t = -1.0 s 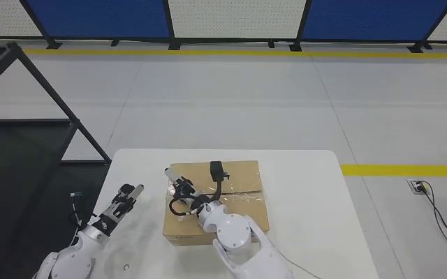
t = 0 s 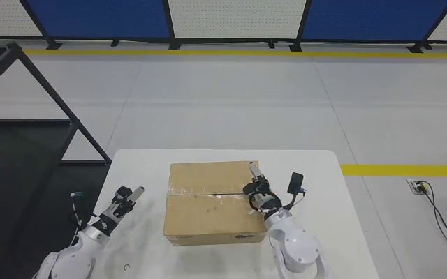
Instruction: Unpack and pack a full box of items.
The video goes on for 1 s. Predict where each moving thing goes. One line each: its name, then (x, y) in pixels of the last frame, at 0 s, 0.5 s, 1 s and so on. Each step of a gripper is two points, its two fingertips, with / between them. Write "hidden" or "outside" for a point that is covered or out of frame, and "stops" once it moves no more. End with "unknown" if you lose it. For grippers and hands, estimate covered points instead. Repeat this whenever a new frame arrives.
robot's right gripper: (252, 162)/(250, 188) (282, 165)/(271, 189) (281, 166)/(271, 191)

